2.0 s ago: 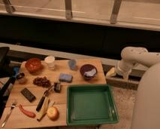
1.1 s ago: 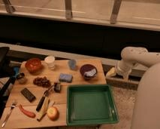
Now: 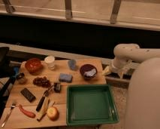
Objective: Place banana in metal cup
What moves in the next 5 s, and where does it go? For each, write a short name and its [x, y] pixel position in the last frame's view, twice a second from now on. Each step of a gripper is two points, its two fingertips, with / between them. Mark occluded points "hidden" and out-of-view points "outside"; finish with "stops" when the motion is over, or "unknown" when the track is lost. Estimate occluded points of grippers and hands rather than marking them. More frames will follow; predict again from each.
robot's right gripper: [105, 75]/[121, 77] [87, 74]/[103, 74] [70, 82]/[86, 78] [68, 84]/[84, 79] [63, 83]/[79, 77] [50, 90]/[65, 80] [44, 97]/[59, 85] [43, 97]/[58, 87] [41, 101]/[56, 91] [36, 106]/[50, 96] [39, 106]/[45, 100]

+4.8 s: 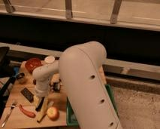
partly peeled banana: [44, 109] [44, 112] [48, 106] [52, 102] [53, 102] [53, 102] [53, 102] [53, 102] [52, 102] [50, 103] [49, 105]
robot's right gripper: [37, 106]/[47, 99] [42, 103]/[44, 102] [46, 100]/[47, 100] [52, 92]/[52, 91] [54, 82]/[56, 81] [50, 88]/[61, 81] [45, 99]/[60, 90] [43, 102]/[58, 93] [47, 102]/[62, 94] [46, 102]/[59, 95] [48, 100]/[53, 97]

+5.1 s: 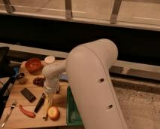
partly peeled banana: [48, 106] [51, 99] [50, 89] [46, 82] [46, 79] [37, 72] [26, 67] [21, 68] [20, 69] [20, 70] [19, 73]
robot's right gripper: [49, 99]/[52, 97] [51, 92]/[52, 91] [47, 79]/[48, 79] [42, 71]/[43, 70] [42, 71]/[43, 70] [34, 63]/[35, 62] [22, 57]/[23, 56] [16, 58]/[17, 57] [16, 59]/[17, 59] [15, 62]/[17, 60] [12, 67]/[20, 60]

